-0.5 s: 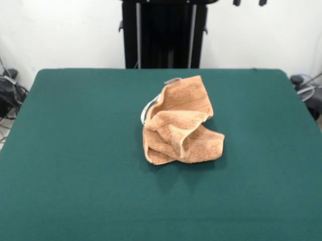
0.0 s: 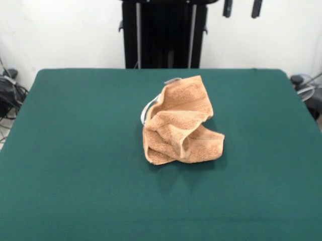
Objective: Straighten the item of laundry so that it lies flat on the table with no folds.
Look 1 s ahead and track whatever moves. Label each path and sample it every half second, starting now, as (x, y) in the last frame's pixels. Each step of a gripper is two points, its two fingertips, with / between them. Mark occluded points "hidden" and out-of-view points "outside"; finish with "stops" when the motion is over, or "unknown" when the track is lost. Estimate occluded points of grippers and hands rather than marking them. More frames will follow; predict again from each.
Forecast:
gripper: (253, 17)/(232, 17) (251, 28)/(228, 27) (260, 42)/(233, 41)

